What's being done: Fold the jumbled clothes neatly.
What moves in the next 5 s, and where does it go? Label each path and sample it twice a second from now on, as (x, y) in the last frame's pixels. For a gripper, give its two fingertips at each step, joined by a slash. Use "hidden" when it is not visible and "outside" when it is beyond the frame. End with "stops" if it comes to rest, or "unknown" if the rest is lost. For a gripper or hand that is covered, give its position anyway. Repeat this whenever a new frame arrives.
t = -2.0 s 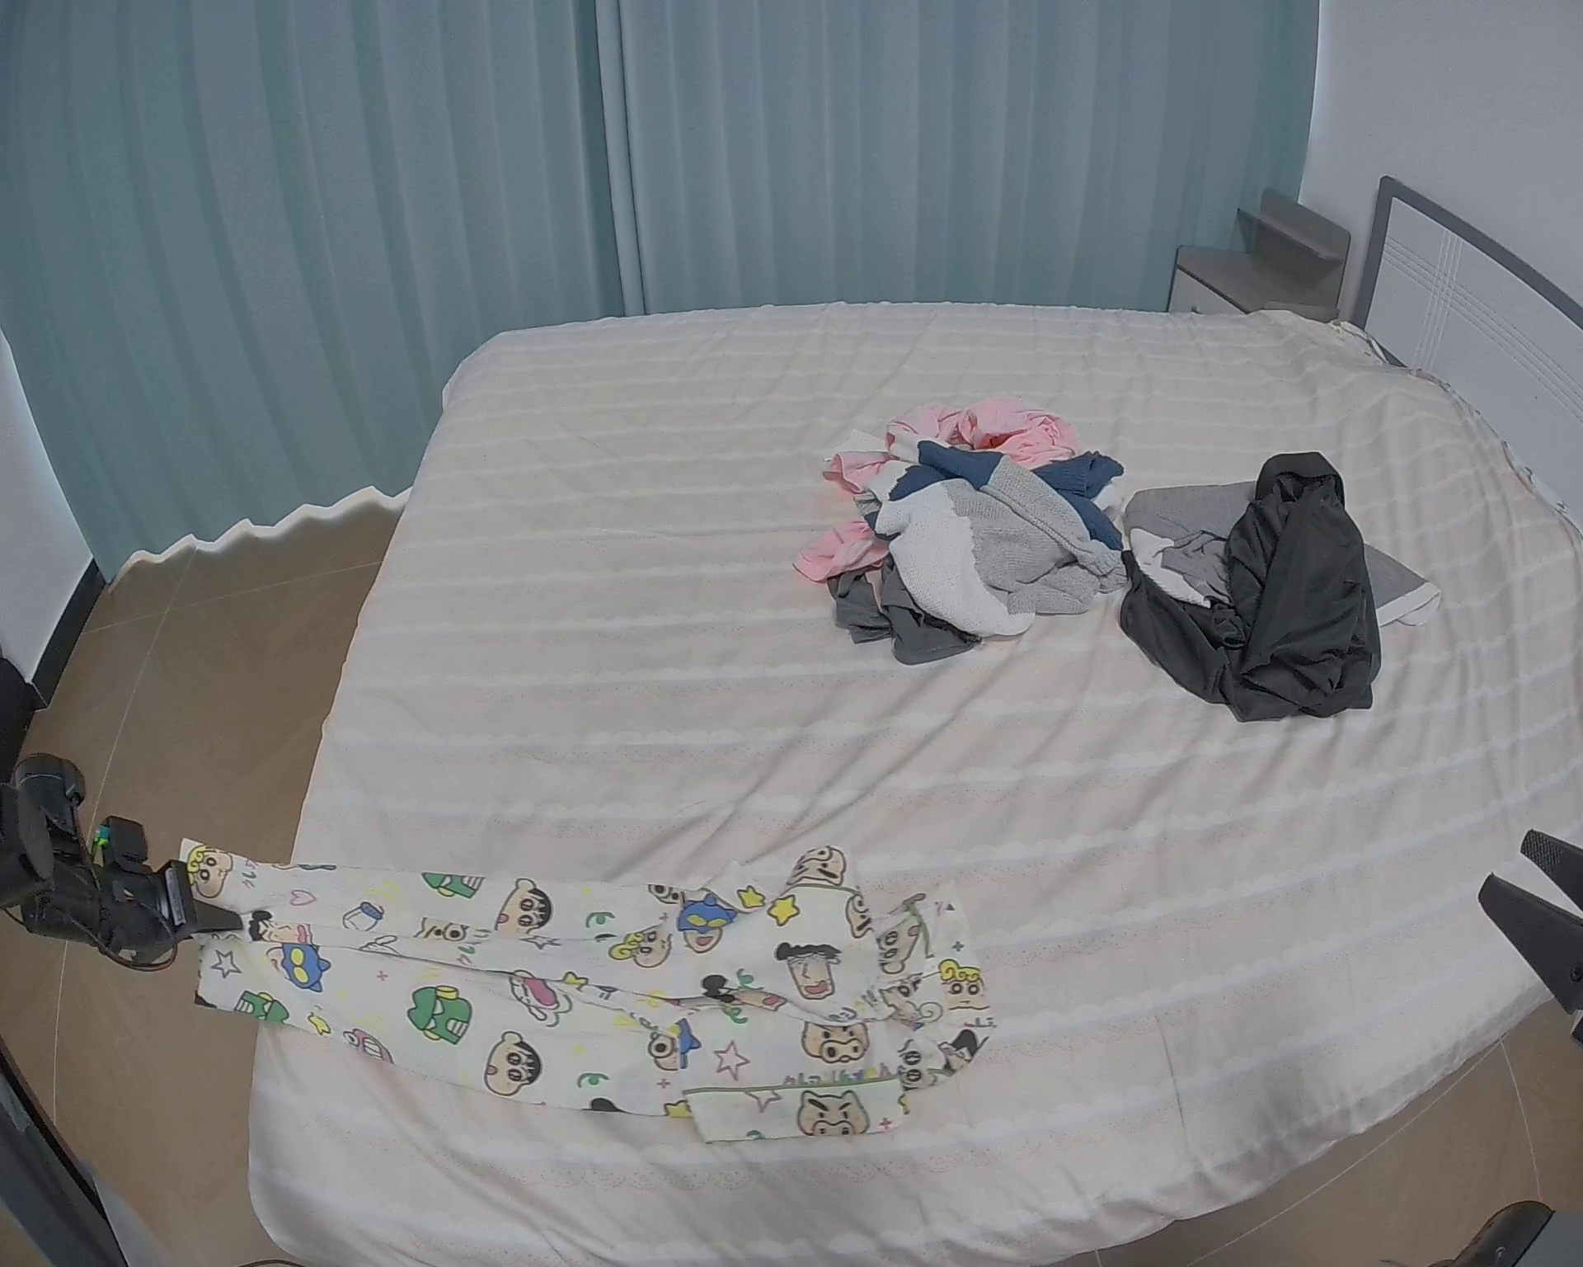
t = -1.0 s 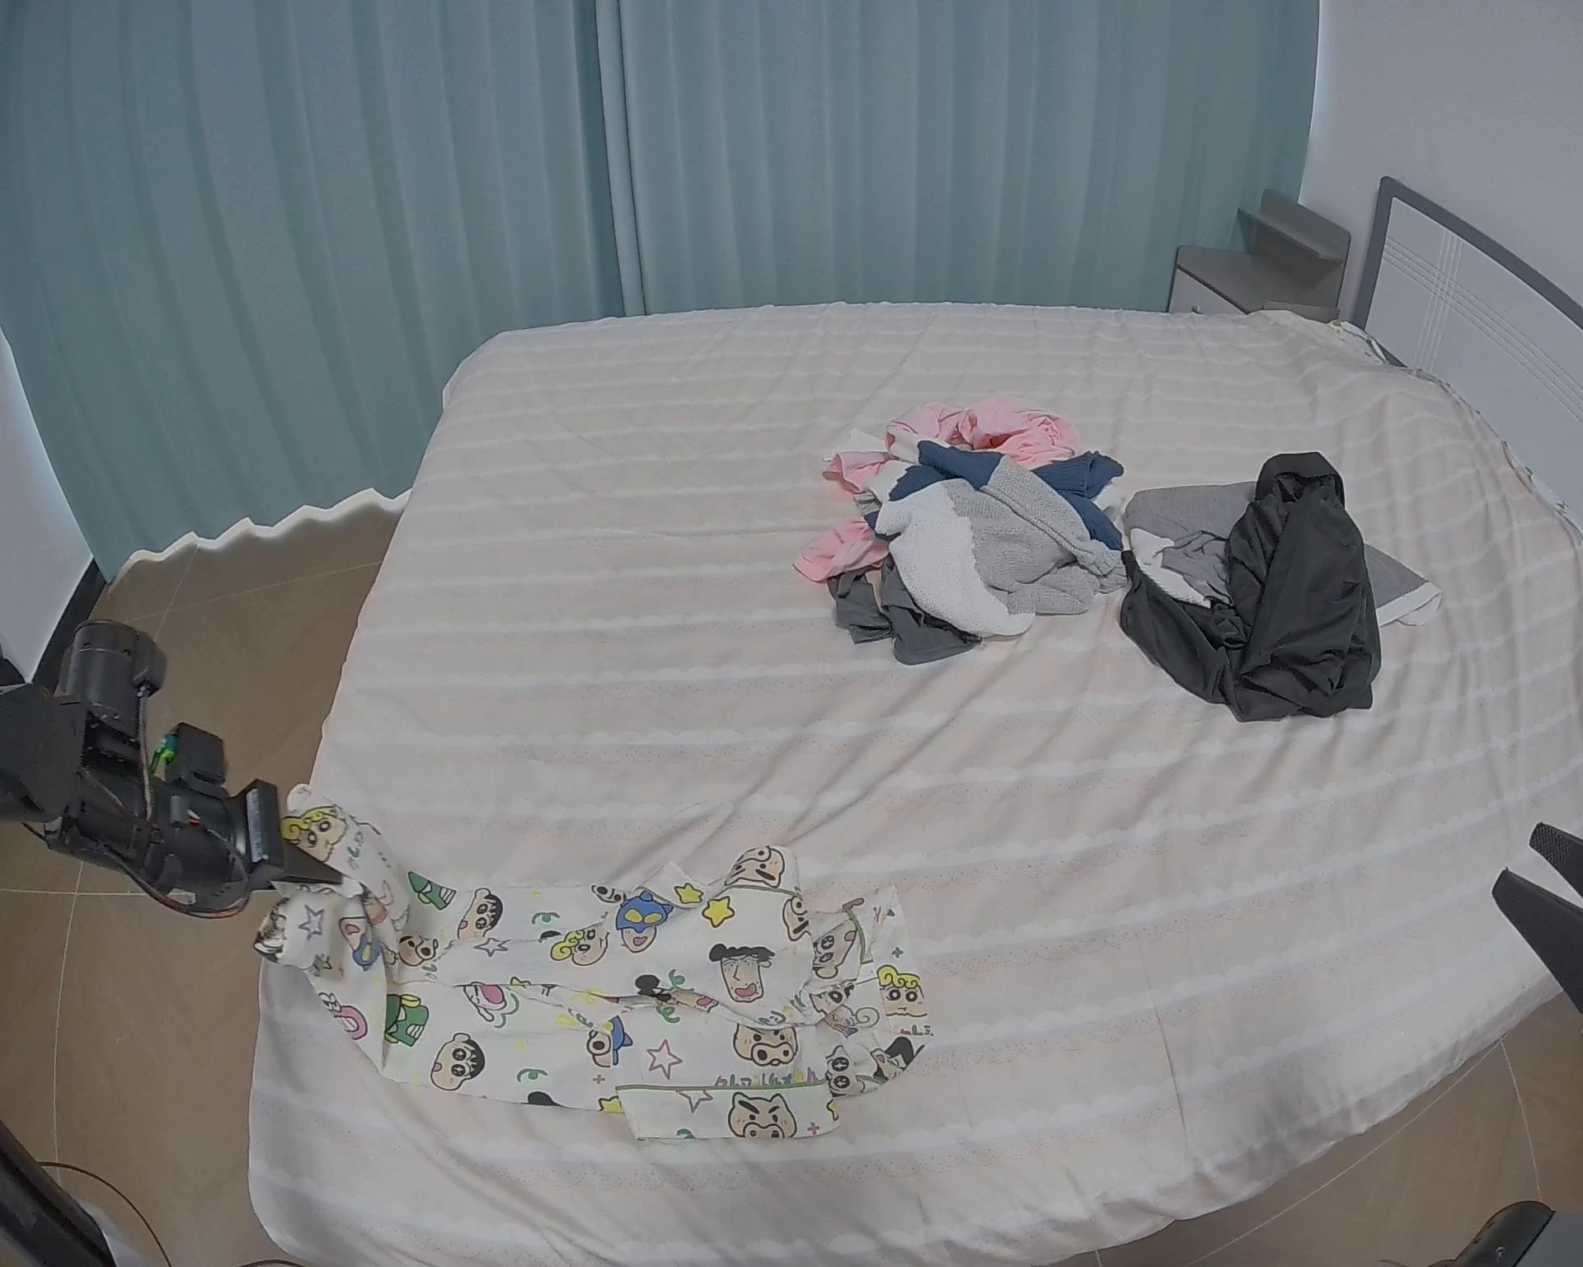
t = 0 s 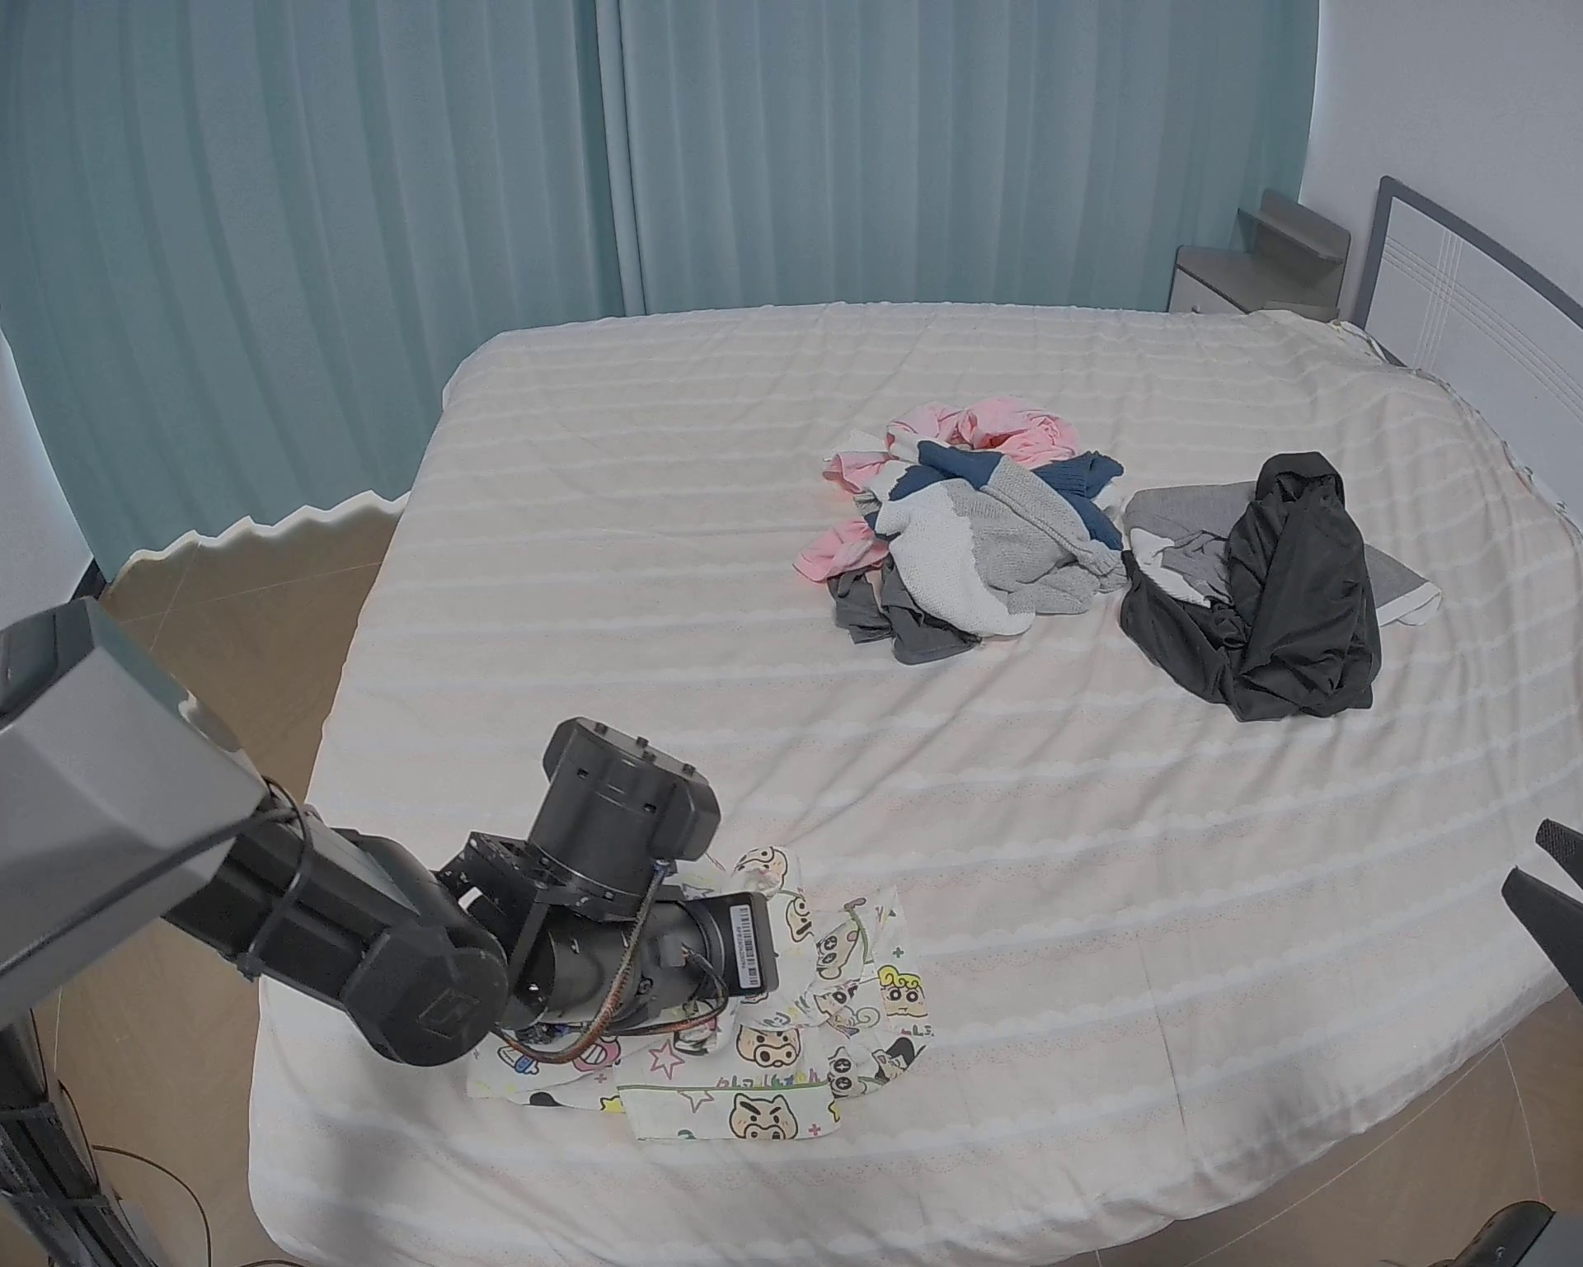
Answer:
robot's left gripper: (736, 937)/(744, 936) (735, 932)/(802, 918) (650, 890)/(777, 852) (525, 984)/(630, 936) (499, 989)/(587, 931) (505, 999)/(579, 941) (509, 1031)/(579, 979) (511, 1049)/(582, 998) stops
robot's right gripper: (1520, 858)/(1548, 814) (1518, 861)/(1546, 816) (1514, 868)/(1542, 821) (1467, 888)/(1492, 833) (1125, 898)/(1194, 889) (794, 1027)/(904, 1020) (742, 1053)/(854, 1042) (752, 1035)/(837, 1027) (822, 1043)/(827, 1043) (889, 1070)/(895, 1069) (898, 1086)/(912, 1084)

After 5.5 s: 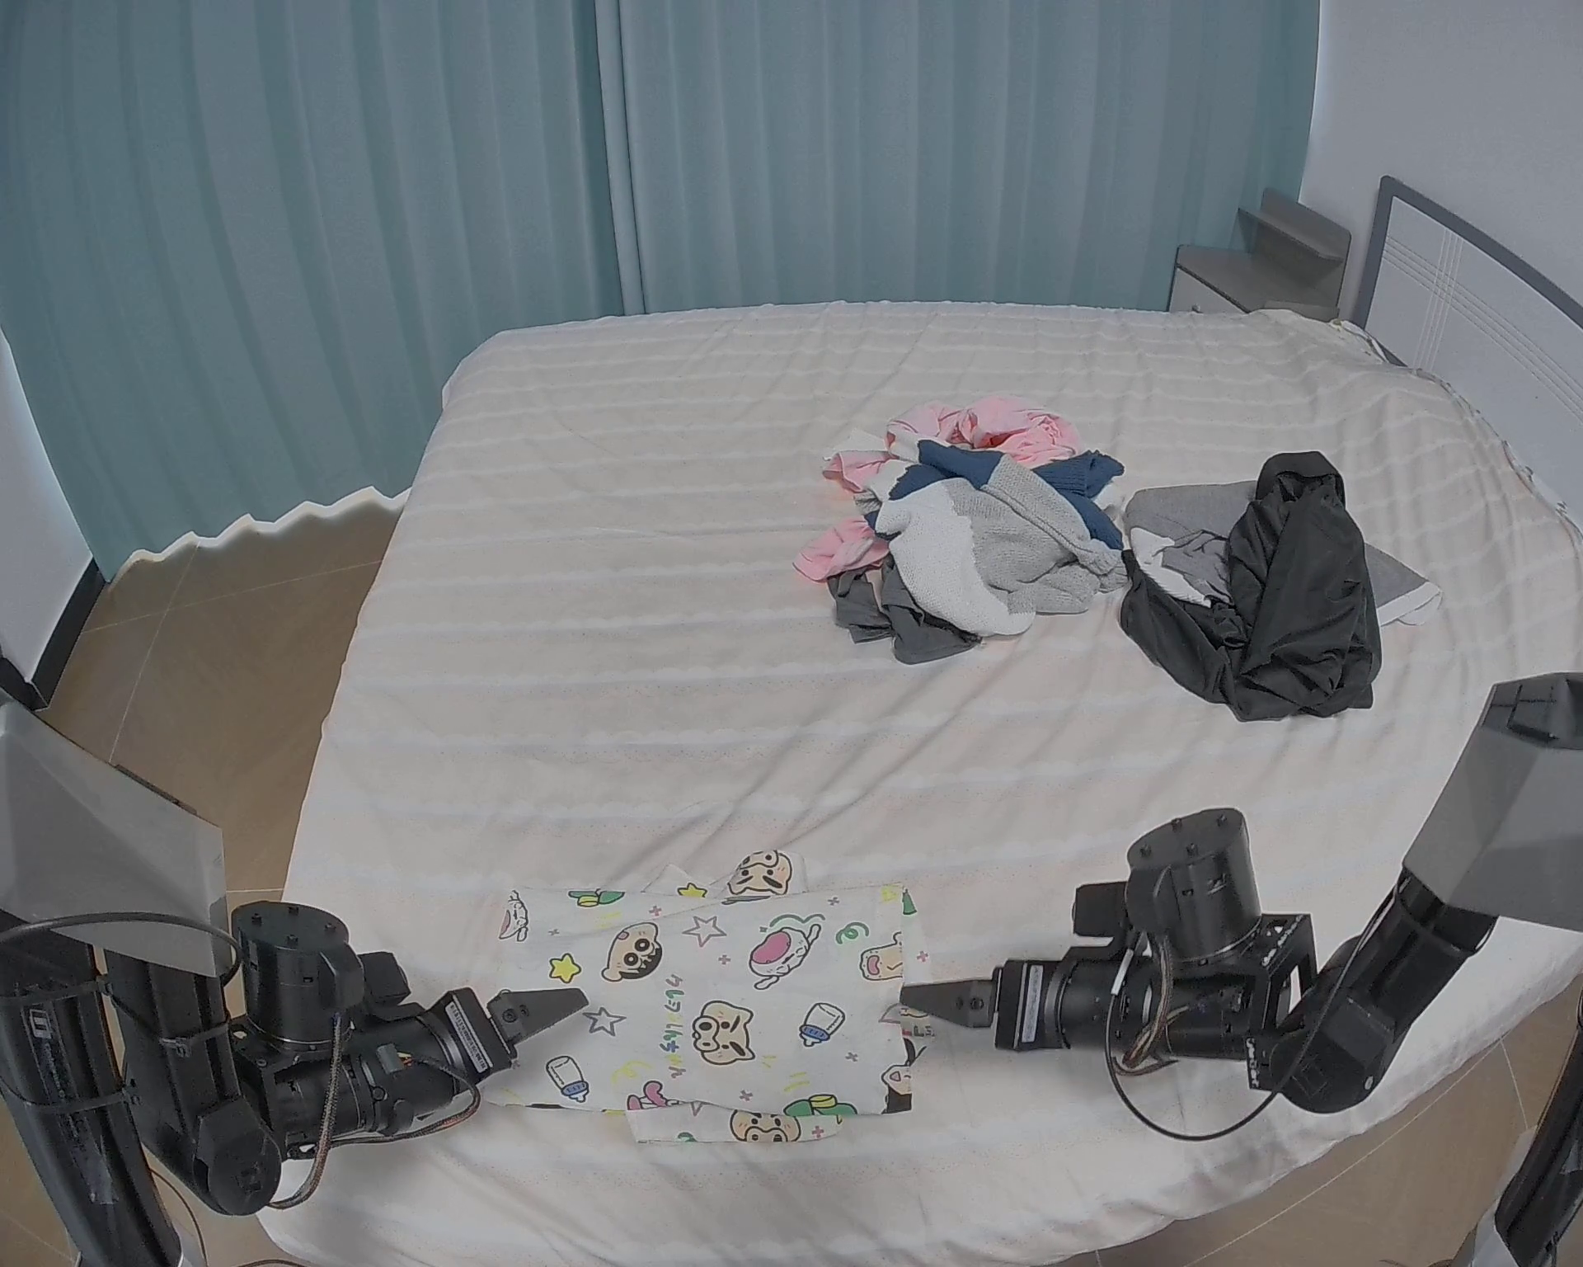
robot's left gripper: (506, 1049)/(576, 997) (506, 1049)/(577, 997) (499, 1059)/(574, 1010) (499, 1061)/(574, 1012) (499, 1060)/(573, 1011) (495, 1056)/(569, 1006) (438, 953)/(519, 921) (439, 962)/(519, 957) (469, 995)/(543, 991) (486, 1005)/(560, 1002) (494, 1009)/(569, 1006)
robot's right gripper: (902, 983)/(1005, 984) (840, 845)/(938, 866) (816, 870)/(914, 887) (815, 877)/(874, 886) (853, 827)/(857, 828) (844, 824)/(884, 833) (860, 857)/(956, 874) (835, 908)/(932, 918) (804, 946)/(902, 950) (809, 948)/(908, 952) (817, 948)/(915, 950)

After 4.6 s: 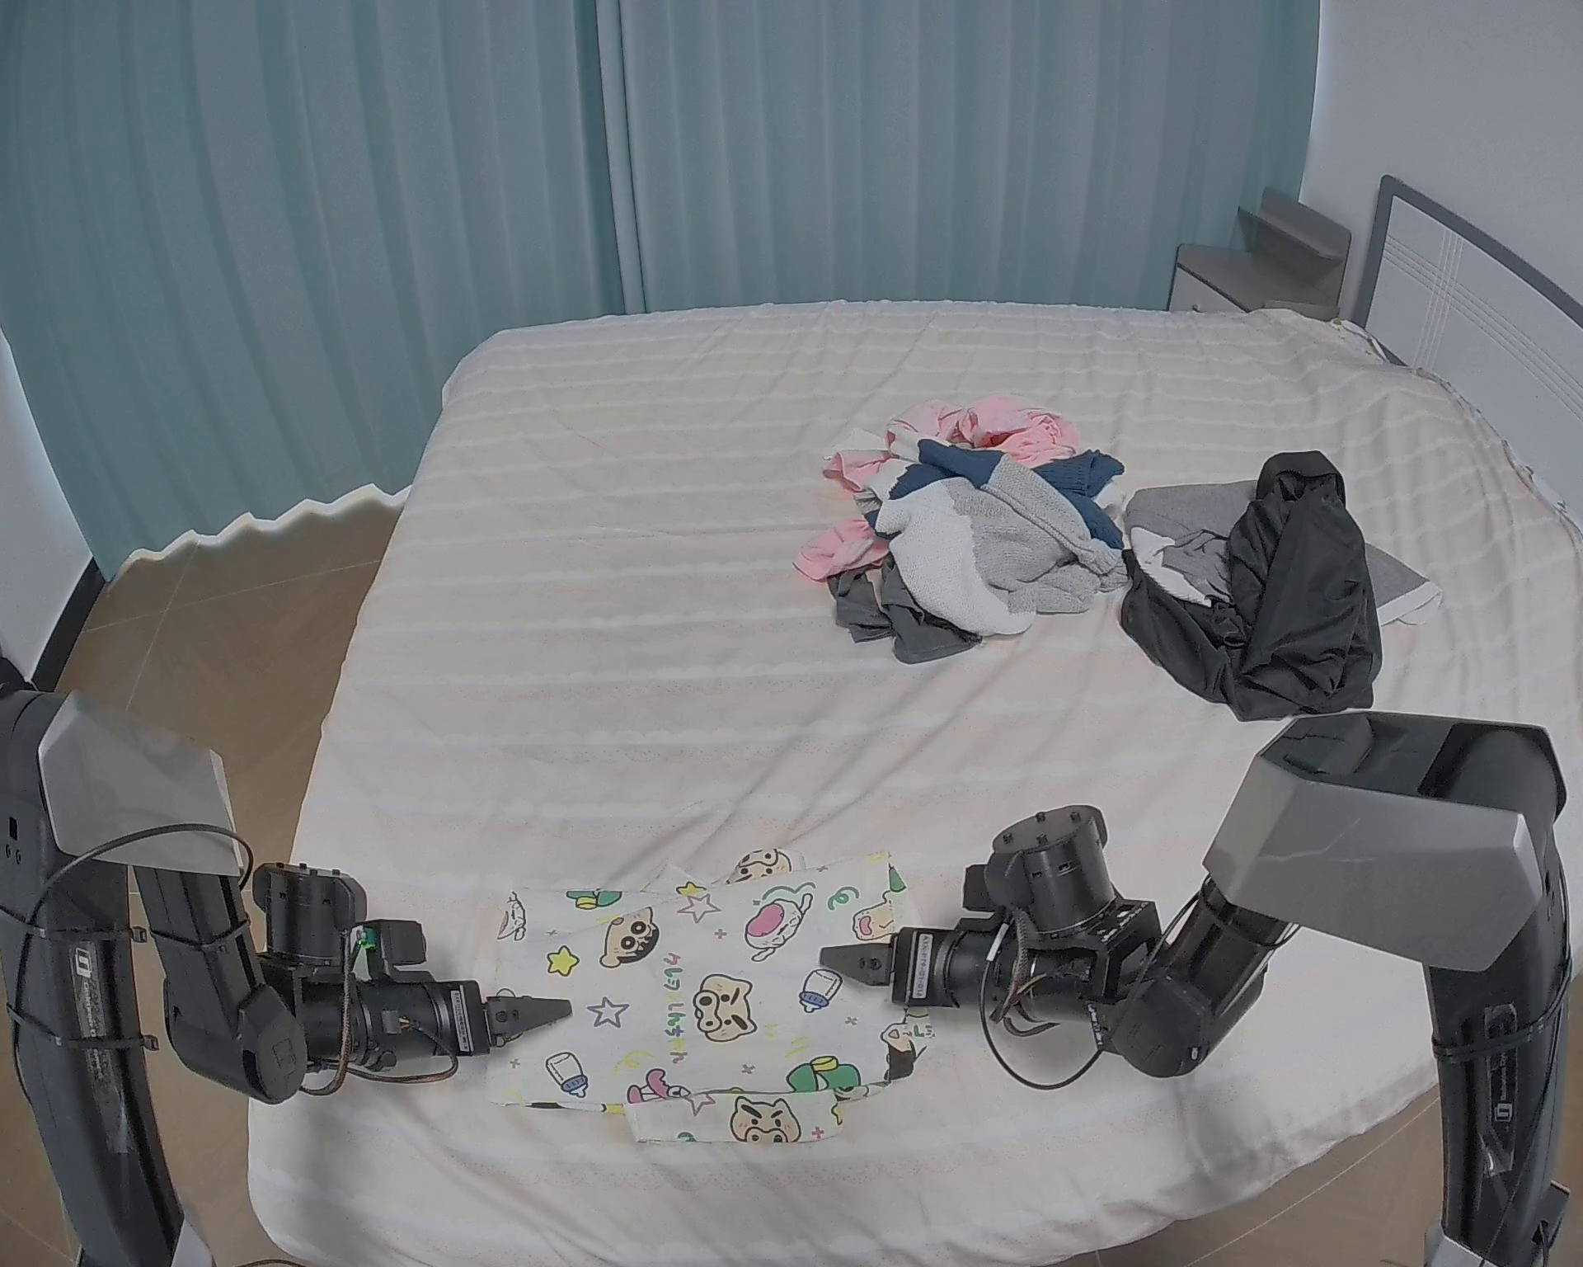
white cartoon-print garment: (710, 997) (710, 997) (707, 1000) (712, 990) (716, 980) (725, 972) (753, 968) (784, 963) (800, 965) (801, 976) (803, 988)
robot's left gripper: (487, 1006)/(562, 1003) (495, 1009)/(569, 1006) (510, 1000)/(581, 984) (535, 1002)/(583, 993) (549, 997)/(553, 996) (561, 968)/(566, 966) (592, 966)/(597, 965) (617, 975)/(622, 974) (626, 977)/(631, 976) (626, 979)/(632, 978) (627, 993)/(632, 992)
robot's right gripper: (823, 942)/(921, 947) (802, 954)/(901, 955) (785, 964)/(883, 964) (785, 963)/(849, 962) (814, 945)/(823, 945) (841, 922)/(849, 922) (860, 915)/(869, 915) (905, 904)/(913, 905) (927, 899)/(935, 900) (928, 905)/(937, 906) (938, 924)/(947, 925)

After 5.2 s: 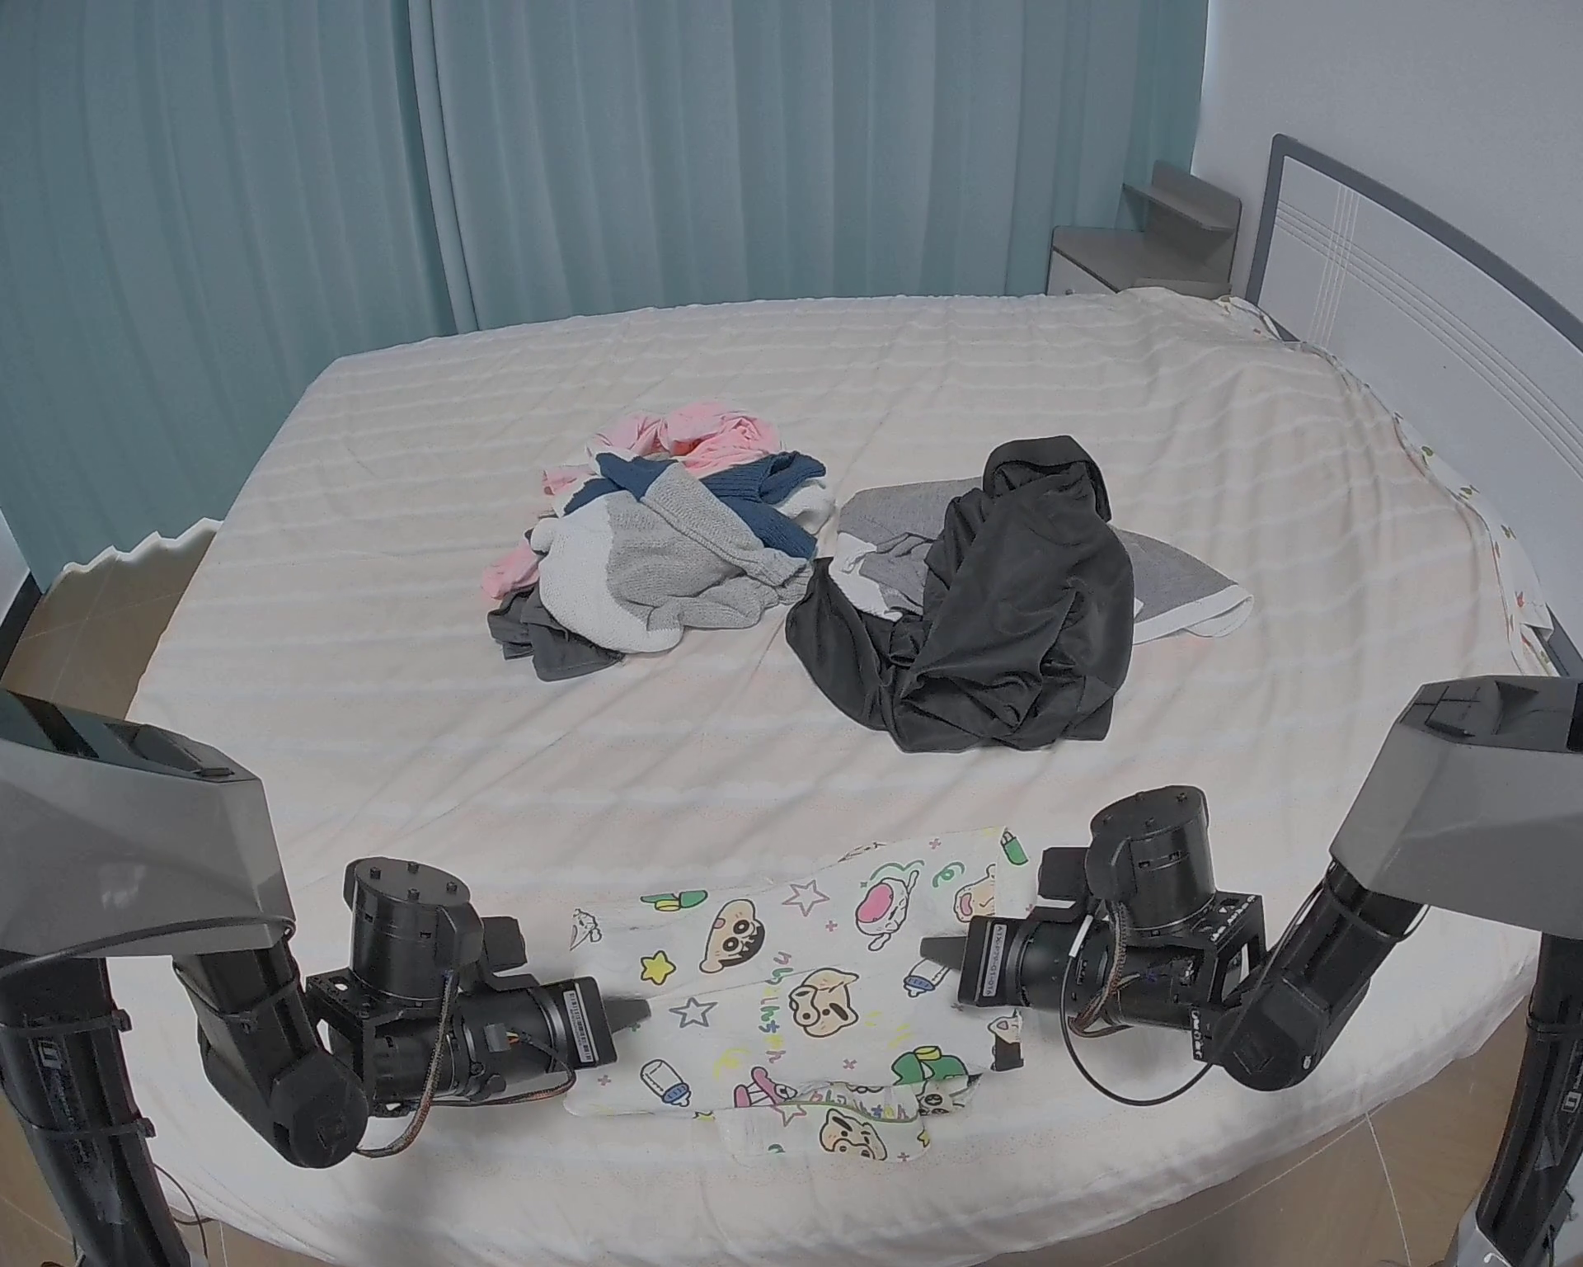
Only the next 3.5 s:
robot's left gripper: (627, 1002)/(632, 1001) (610, 1023)/(622, 1021) (546, 1022)/(643, 998) (501, 982)/(591, 949) (397, 918)/(470, 877) (290, 852)/(344, 815) (190, 1002)/(251, 1036) (32, 1042)/(129, 1067)
robot's right gripper: (933, 927)/(942, 928) (927, 949)/(942, 950) (907, 934)/(1004, 943) (969, 900)/(1060, 918) (1066, 829)/(1153, 858) (1270, 857)/(1344, 879) (1453, 975)/(1502, 987) (1480, 1049)/(1567, 990)

